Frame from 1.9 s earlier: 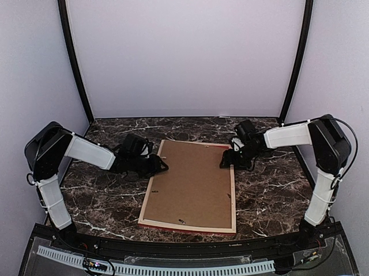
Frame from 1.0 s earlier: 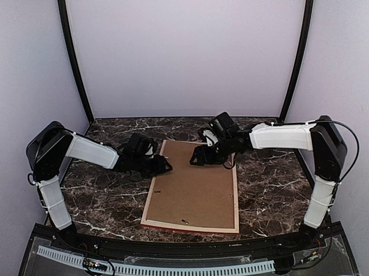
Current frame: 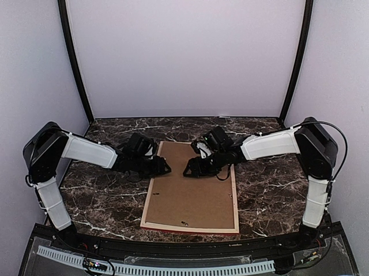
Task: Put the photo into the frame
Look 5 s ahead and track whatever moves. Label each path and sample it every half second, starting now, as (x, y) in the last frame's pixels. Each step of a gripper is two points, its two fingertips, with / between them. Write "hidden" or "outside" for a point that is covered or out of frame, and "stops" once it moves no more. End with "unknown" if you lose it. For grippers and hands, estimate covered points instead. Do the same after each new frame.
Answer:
wooden picture frame with brown backing: (193, 183) (193, 183) (193, 184) (193, 184) (193, 184) (193, 184) (200, 185) stops
robot's left gripper: (160, 174)/(170, 171) (156, 174)/(167, 171) (152, 165)/(165, 164) (141, 161)/(158, 157) (142, 162)/(159, 157) (139, 163)/(157, 160) (145, 160)/(163, 161) (150, 161)/(169, 162) (151, 164)/(169, 167) (150, 169)/(165, 171) (152, 172)/(163, 173)
robot's right gripper: (185, 174)/(197, 174) (185, 175)/(197, 175) (187, 177)/(199, 177) (197, 173)/(211, 173) (228, 169)/(243, 169) (229, 176)/(238, 176) (235, 173)/(238, 173) stops

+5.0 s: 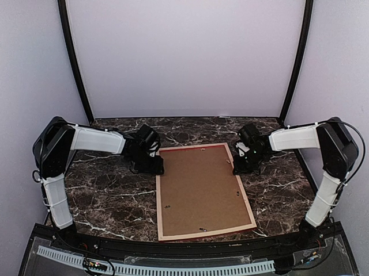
robot's left gripper: (152, 172)/(163, 173) (155, 172)/(162, 172) (155, 170)/(162, 170) (144, 165)/(160, 165) (148, 162)/(164, 163) (148, 165)/(163, 168) (149, 166)/(163, 169) (150, 168)/(165, 171) (152, 169)/(166, 173) (153, 166)/(165, 167) (156, 166)/(163, 166)

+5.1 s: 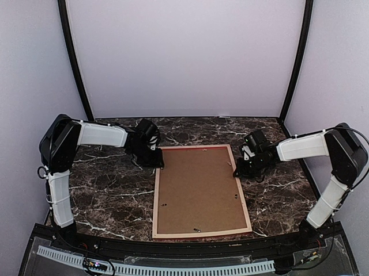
robot's left gripper: (156, 166)/(163, 166) (155, 167)/(164, 166) (153, 167)/(161, 166) (153, 167)/(160, 164) (150, 166)/(157, 164) (149, 166)/(157, 166) (148, 165)/(155, 166) (146, 165)/(158, 166) (149, 167)/(159, 168) (150, 169)/(157, 169) (151, 168)/(156, 168)

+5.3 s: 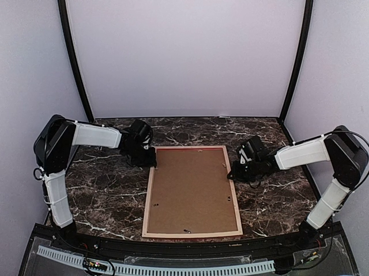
robot's left gripper: (152, 166)/(157, 165) (152, 164)/(160, 163) (151, 165)/(157, 164) (150, 166)/(156, 166) (148, 168)/(153, 168) (146, 168)/(152, 169) (146, 168)/(152, 170) (143, 169)/(151, 173) (141, 170)/(154, 175) (139, 165)/(153, 168) (131, 163)/(146, 166)
robot's right gripper: (228, 177)/(231, 178) (227, 177)/(230, 178) (227, 177)/(229, 178) (227, 177)/(229, 178) (225, 178)/(227, 178) (224, 177)/(226, 178) (223, 177)/(226, 177) (222, 176)/(225, 177) stops

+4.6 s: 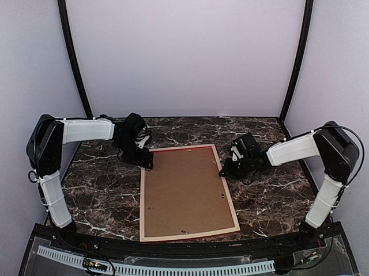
robot's left gripper: (138, 164)/(152, 168) (131, 164)/(146, 167) (134, 166)/(148, 169) (140, 170)/(153, 173) (141, 171)/(149, 173) (141, 172)/(148, 173) (140, 175)/(150, 176) (136, 175)/(146, 175) stops

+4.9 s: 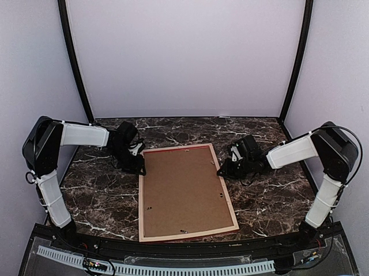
robot's left gripper: (137, 173)/(145, 174) (139, 173)/(144, 174) (138, 172)/(147, 172) (138, 172)/(147, 172) (138, 173)/(145, 174) (138, 173)/(144, 173) (137, 172)/(145, 173) (144, 167)/(153, 168) (145, 162)/(154, 165) (142, 162)/(153, 166) (138, 164)/(149, 167)

